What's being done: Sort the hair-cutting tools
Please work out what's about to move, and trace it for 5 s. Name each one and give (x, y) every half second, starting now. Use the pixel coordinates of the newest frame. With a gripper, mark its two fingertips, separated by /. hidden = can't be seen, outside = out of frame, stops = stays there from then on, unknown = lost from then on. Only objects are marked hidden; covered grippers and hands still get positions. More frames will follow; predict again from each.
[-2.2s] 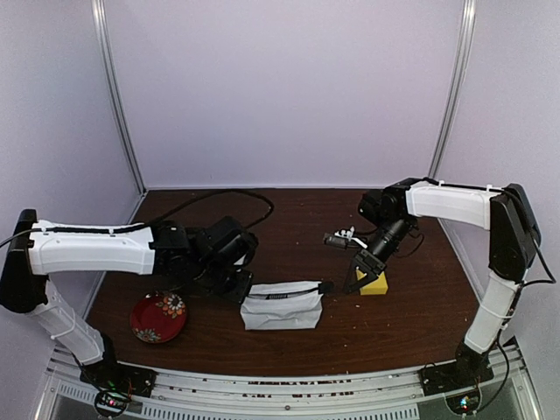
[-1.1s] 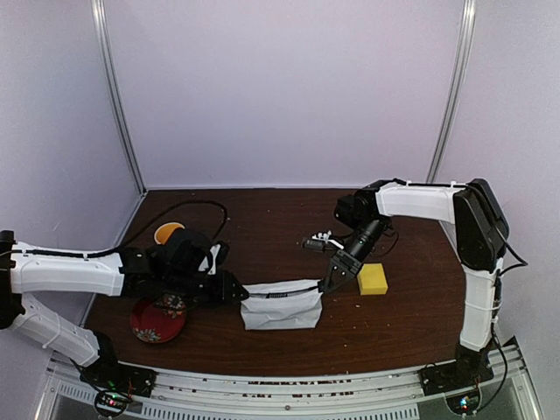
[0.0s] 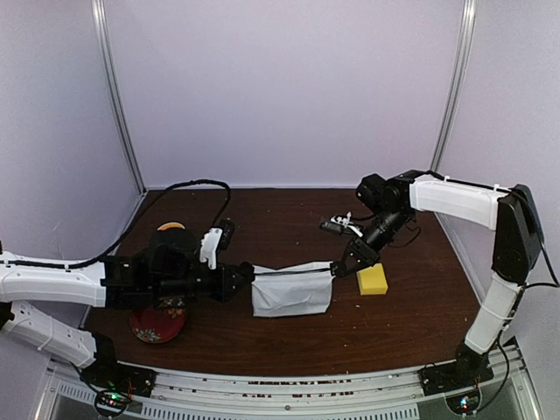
yellow sponge: (372, 279) (372, 279) (372, 279) (372, 279) (372, 279) (371, 279) (356, 255) (334, 221) (321, 222) stops
robot's left gripper: (252, 275)/(252, 276) (251, 290)/(251, 290) (241, 283)/(253, 285) (192, 224)/(225, 224) (193, 240)/(219, 242) (206, 245)/(232, 247) (238, 242)/(263, 242) (286, 220)/(311, 220) (302, 227)/(324, 225) (316, 226)/(332, 224) (324, 225)/(330, 224)
robot's right gripper: (339, 275)/(339, 275) (335, 284)/(335, 284) (344, 274)/(346, 268) (389, 207)/(411, 197) (385, 266)/(397, 263) (379, 279)/(384, 278) (372, 254)/(372, 254) (347, 221)/(347, 221) (334, 221)/(334, 221) (332, 222)/(332, 222) (334, 223)/(339, 220)

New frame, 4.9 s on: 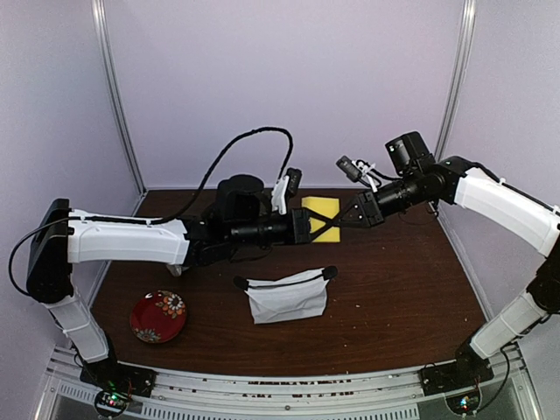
white zipper pouch: (288, 297) (288, 297) (288, 297) (288, 297) (288, 296) (288, 296) (288, 295) (290, 299) (292, 305) stops
yellow sponge: (321, 220) (302, 229) (240, 223) (210, 226) (203, 229) (201, 232) (200, 235) (218, 248) (241, 264) (272, 287) hidden
robot's left gripper: (323, 224)/(330, 223) (305, 233)/(307, 233) (243, 226)/(244, 227) (215, 232)/(216, 232) (200, 231)/(201, 232) (205, 236)/(206, 236) (206, 237)/(207, 237) (209, 240)/(210, 240) (229, 255)/(230, 255) (288, 300)/(289, 301) (296, 307)/(296, 309)
robot's right gripper: (333, 223)/(336, 221) (342, 223)/(347, 218) (318, 267)/(322, 255) (287, 280)/(289, 263) (277, 285)/(279, 267) (289, 288)/(292, 270) (297, 272)/(299, 262) (300, 276)/(301, 271) (302, 279)/(302, 279) (310, 295)/(310, 295) (310, 295)/(310, 295)

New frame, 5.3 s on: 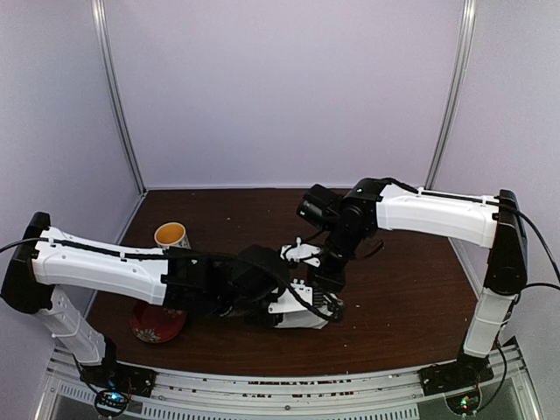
white zipper pouch: (296, 308) (298, 307) (299, 305) (300, 300) (300, 299) (296, 308) (297, 308) (301, 304) (306, 298) (309, 297) (311, 297)
robot's left gripper: (286, 295)/(286, 297) (281, 296)/(281, 298) (292, 288)/(291, 289) (294, 289)/(294, 290) (296, 295)/(296, 296) (283, 297)/(284, 299) (285, 296)/(285, 297) (294, 294)/(295, 297) (293, 280)/(297, 297) (288, 290)/(290, 300) (301, 295)/(302, 297)
robot's right gripper: (310, 295)/(310, 294) (311, 291)/(311, 290) (314, 285)/(314, 284) (316, 279)/(316, 278) (309, 280)/(309, 279) (307, 290)/(307, 289) (307, 291)/(307, 290) (309, 287)/(309, 286) (313, 283)/(314, 280) (315, 280)/(316, 276) (315, 278)/(316, 274)

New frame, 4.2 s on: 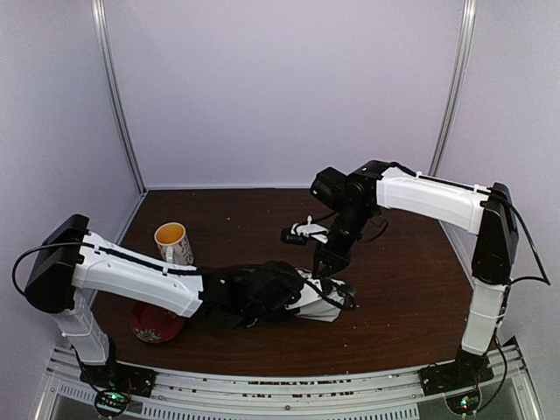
white zipper pouch: (307, 297) (309, 297) (313, 296) (315, 295) (317, 293) (317, 295) (316, 294) (316, 293) (315, 289) stops
robot's left gripper: (291, 278)/(296, 297) (291, 293)/(292, 298) (309, 292)/(310, 295) (313, 283)/(315, 295) (316, 285)/(319, 303) (316, 280)/(320, 303) (316, 288)/(317, 296) (317, 284)/(318, 286) (320, 290)/(320, 291) (314, 273)/(317, 290) (290, 274)/(297, 297)
robot's right gripper: (315, 280)/(316, 276) (315, 280)/(316, 275) (313, 275)/(314, 272) (330, 250)/(335, 238) (352, 218)/(363, 203) (335, 271)/(339, 257) (332, 279)/(335, 271) (331, 274)/(331, 273) (330, 275)/(331, 274) (331, 274)/(333, 268) (340, 256)/(347, 237)

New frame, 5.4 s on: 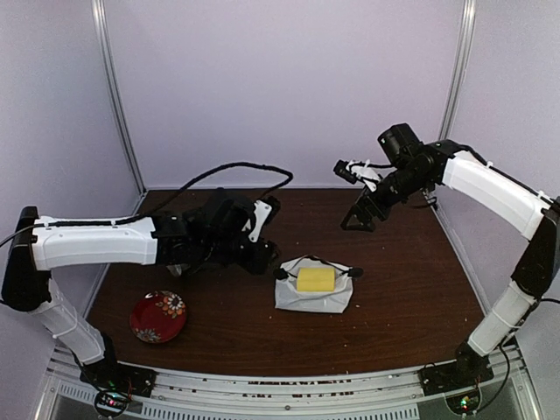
white zipper pouch: (313, 287) (313, 287) (313, 287) (313, 287) (312, 285) (312, 285) (312, 285) (312, 285) (312, 283) (312, 275) (313, 275)
yellow sponge: (316, 279) (316, 279) (315, 279) (314, 279) (310, 277) (313, 271) (317, 261) (318, 267) (316, 272) (312, 264) (314, 264)
robot's left gripper: (264, 247)/(281, 257) (270, 267)/(283, 265) (269, 273)/(284, 269) (276, 279)/(283, 277) (280, 279)/(281, 278) (281, 279)/(281, 279) (268, 273)/(281, 269) (277, 276)/(283, 273) (286, 269)/(287, 269) (290, 259)/(290, 259) (289, 257)/(290, 257)
robot's right gripper: (342, 228)/(355, 206) (327, 281)/(333, 251) (322, 283)/(327, 254) (319, 288)/(323, 260) (313, 283)/(319, 264) (319, 274)/(320, 274) (323, 258)/(323, 258) (324, 263)/(325, 259) (321, 273)/(327, 258) (322, 272)/(329, 261) (326, 263)/(327, 263)

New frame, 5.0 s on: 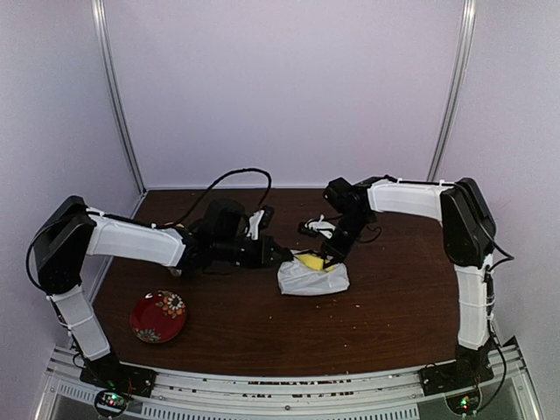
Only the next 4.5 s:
white zipper pouch: (313, 274) (303, 291) (296, 290) (288, 292) (286, 290) (284, 290) stops
yellow sponge: (314, 262) (315, 280) (302, 278) (293, 284) (291, 280) (292, 282) (292, 283) hidden hidden hidden
robot's left gripper: (289, 257)/(289, 257) (282, 285)/(283, 285) (266, 285)/(266, 285) (262, 289)/(262, 289) (255, 288)/(256, 290) (245, 282)/(256, 295) (236, 262)/(251, 282) (293, 263)/(302, 289) (301, 278)/(306, 302) (289, 278)/(290, 284)
robot's right gripper: (325, 265)/(325, 264) (335, 285)/(336, 284) (311, 277)/(311, 276) (300, 286)/(301, 284) (300, 279)/(304, 270) (303, 277)/(309, 262) (306, 272)/(317, 244) (338, 248)/(352, 239) (320, 258)/(329, 255) (314, 265)/(315, 265)

